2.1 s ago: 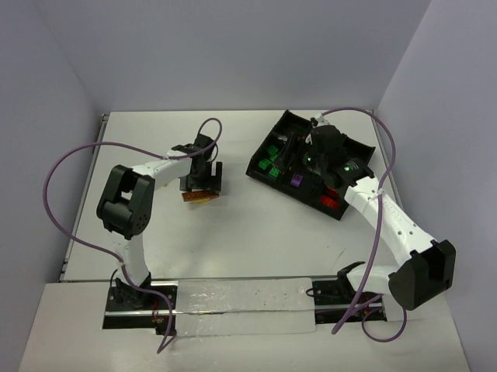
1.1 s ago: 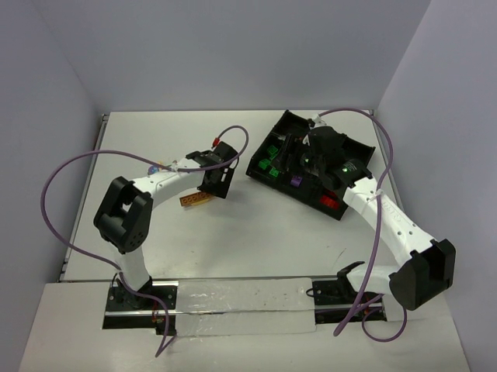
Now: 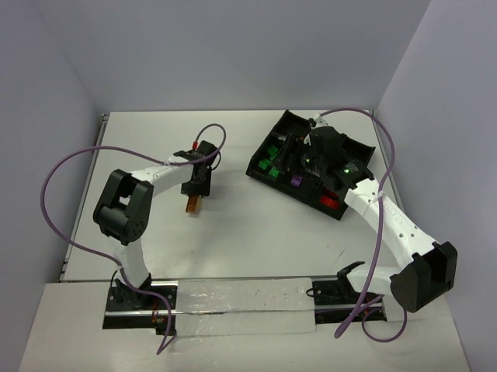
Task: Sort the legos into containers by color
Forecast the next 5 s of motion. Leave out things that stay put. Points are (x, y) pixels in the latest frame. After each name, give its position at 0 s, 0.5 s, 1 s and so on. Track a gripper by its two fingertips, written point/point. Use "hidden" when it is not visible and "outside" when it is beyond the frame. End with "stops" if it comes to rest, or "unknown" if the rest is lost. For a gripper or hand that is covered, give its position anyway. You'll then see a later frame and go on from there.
brown lego plate: (196, 191) (211, 167) (225, 156) (224, 151) (219, 150) (215, 149) (215, 150) (215, 153) (216, 159) (214, 161) (212, 162)
brown lego plate: (193, 205) (208, 186) (222, 179) (222, 176) (217, 175) (214, 174) (214, 175) (214, 178) (215, 183) (214, 185) (212, 186)
yellow curved lego brick: (197, 199) (214, 177) (229, 167) (228, 163) (223, 161) (220, 160) (220, 161) (220, 164) (221, 171) (219, 172) (217, 173)
robot's left gripper: (189, 195)/(201, 196) (206, 182)/(214, 181) (230, 166)/(233, 163) (228, 162)/(230, 159) (222, 160)/(223, 158) (219, 159)/(220, 157) (219, 160)/(220, 158) (217, 164)/(221, 158) (212, 158)/(215, 152) stops
robot's right gripper: (272, 162)/(290, 167) (269, 165)/(287, 169) (238, 188)/(250, 183) (229, 180)/(239, 178) (221, 171)/(227, 171) (217, 169)/(219, 170) (216, 169)/(217, 170) (217, 171)/(218, 172) (219, 177)/(220, 178) (217, 179)/(218, 180) (215, 180)/(216, 181)

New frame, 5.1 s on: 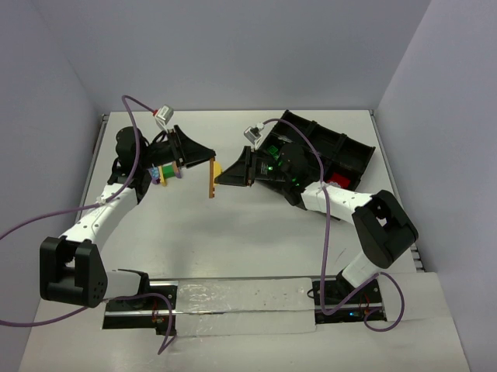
brown lego plate: (212, 162) (212, 162) (207, 162) (195, 171) (184, 194) (189, 205) stops
brown lego plate: (211, 186) (211, 186) (217, 183) (234, 179) (255, 180) (260, 185) (248, 181) (238, 176) (230, 177) (222, 180) (218, 180)
yellow curved lego brick: (217, 173) (217, 173) (224, 171) (240, 168) (259, 168) (264, 174) (253, 169) (244, 163) (236, 164) (228, 166) (227, 167)
robot's left gripper: (214, 155)/(215, 152) (214, 155)/(215, 153) (205, 152)/(205, 150) (189, 159)/(193, 156) (182, 194)/(188, 192) (176, 203)/(197, 196) (199, 167)/(216, 161) (211, 178)/(216, 175) (220, 181)/(220, 183) (225, 184)/(225, 186) (226, 185)/(226, 186)
robot's right gripper: (214, 180)/(215, 180) (214, 179)/(215, 181) (226, 172)/(227, 174) (236, 173)/(239, 176) (259, 176)/(267, 178) (262, 180)/(269, 181) (248, 178)/(254, 178) (242, 167)/(243, 167) (233, 171)/(233, 171) (225, 174)/(225, 175) (223, 175)/(223, 175)

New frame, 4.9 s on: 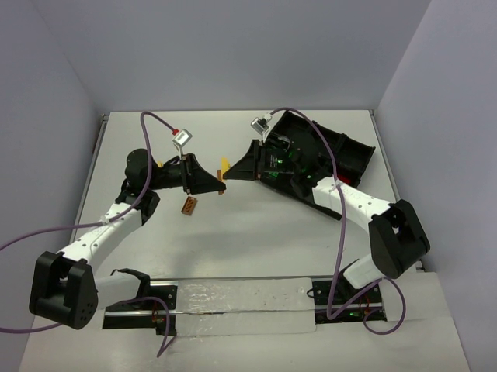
brown lego plate: (221, 182) (206, 171) (201, 169) (196, 170) (195, 171) (195, 169) (215, 183) (224, 204) (228, 215) stops
yellow curved lego brick: (225, 168) (233, 162) (297, 146) (328, 143) (350, 148) (351, 162) stops
robot's left gripper: (226, 185)/(226, 186) (212, 175)/(214, 175) (204, 172)/(207, 170) (198, 174)/(203, 171) (197, 174)/(202, 172) (197, 173)/(202, 170) (215, 187)/(222, 185) (222, 208)/(230, 208) (218, 215)/(239, 216) (181, 184)/(207, 179) (155, 191)/(180, 180)
robot's right gripper: (223, 175)/(223, 175) (229, 169)/(231, 170) (290, 149)/(296, 152) (323, 144)/(330, 148) (349, 147)/(356, 153) (347, 150)/(360, 158) (330, 143)/(345, 151) (285, 186)/(302, 189) (276, 190)/(294, 193) (247, 196)/(266, 196) (215, 219)/(236, 211)

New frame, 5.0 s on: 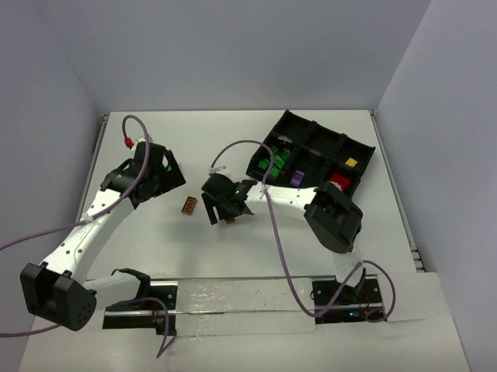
brown lego plate: (228, 215) hidden hidden (313, 147) (312, 146) (318, 141) (321, 139) (321, 136) (322, 142) (323, 146) hidden
robot's left gripper: (155, 191)/(180, 180) (160, 193)/(185, 183) (161, 192)/(186, 182) (166, 197)/(191, 189) (169, 187)/(193, 179) (169, 170)/(193, 162) (179, 154)/(203, 146) (180, 150)/(204, 144) (179, 166)/(203, 161) (175, 188)/(199, 185) (174, 214)/(198, 212)
robot's right gripper: (215, 219)/(236, 211) (226, 218)/(232, 216) (255, 168)/(263, 168) (302, 158)/(310, 161) (307, 148)/(315, 152) (316, 142)/(323, 146) (319, 134)/(326, 138) (320, 133)/(326, 138) (317, 138)/(327, 145) (289, 136)/(303, 141) (281, 142)/(299, 147)

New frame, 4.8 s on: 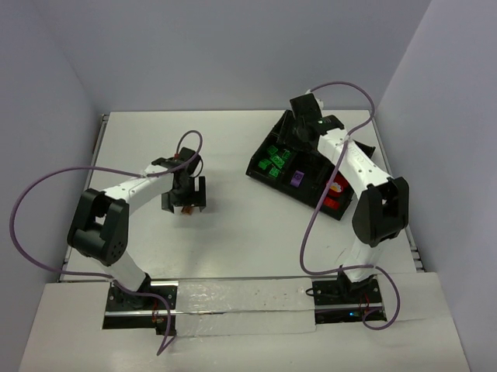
brown lego plate: (189, 205) (191, 204) (200, 191) (229, 148) (229, 146) (228, 143) (228, 143) (227, 144) (228, 146) (246, 145) (294, 143)
robot's left gripper: (175, 211)/(200, 210) (182, 206)/(197, 205) (199, 189)/(205, 189) (228, 148)/(232, 145) (231, 138)/(233, 136) (229, 140)/(231, 137) (229, 141)/(230, 138) (228, 141)/(229, 138) (224, 146)/(229, 139) (218, 150)/(227, 140) (182, 153)/(197, 138)
robot's right gripper: (282, 142)/(298, 147) (282, 140)/(300, 145) (274, 149)/(291, 153) (242, 155)/(254, 158) (230, 153)/(237, 156) (225, 150)/(229, 154) (224, 146)/(225, 150) (224, 146)/(225, 149) (224, 150)/(226, 153) (231, 155)/(235, 158) (293, 146)/(300, 151)

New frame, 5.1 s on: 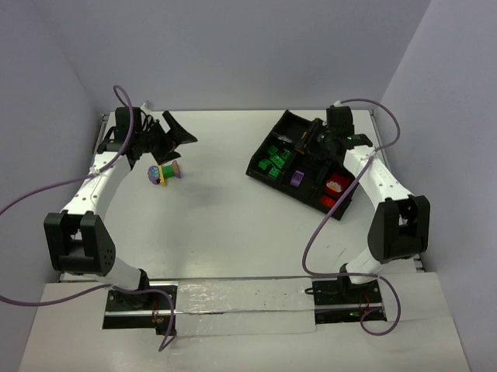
brown lego plate: (303, 143) (316, 142) (321, 145) (322, 144) hidden hidden hidden hidden hidden hidden (325, 143)
multicolored lego stack: (165, 173) (165, 173) (165, 173) (165, 173) (165, 173) (165, 173) (165, 173) (167, 167) (176, 158) (190, 146) (194, 146)
robot's left gripper: (181, 154)/(196, 139) (168, 163)/(186, 148) (161, 176)/(181, 161) (159, 179)/(179, 165) (153, 183)/(166, 176) (157, 180)/(165, 176) (160, 183)/(165, 180) (166, 181)/(168, 180) (173, 171)/(175, 170) (191, 162)/(193, 161) (194, 162)/(196, 161)
robot's right gripper: (297, 147)/(304, 151) (313, 139)/(320, 143) (314, 135)/(326, 143) (311, 133)/(325, 142) (271, 142)/(286, 147) (272, 142)/(288, 147) (271, 137)/(287, 142) (270, 138)/(286, 142) (267, 137)/(282, 141) (224, 138)/(240, 141) (206, 142)/(222, 147)

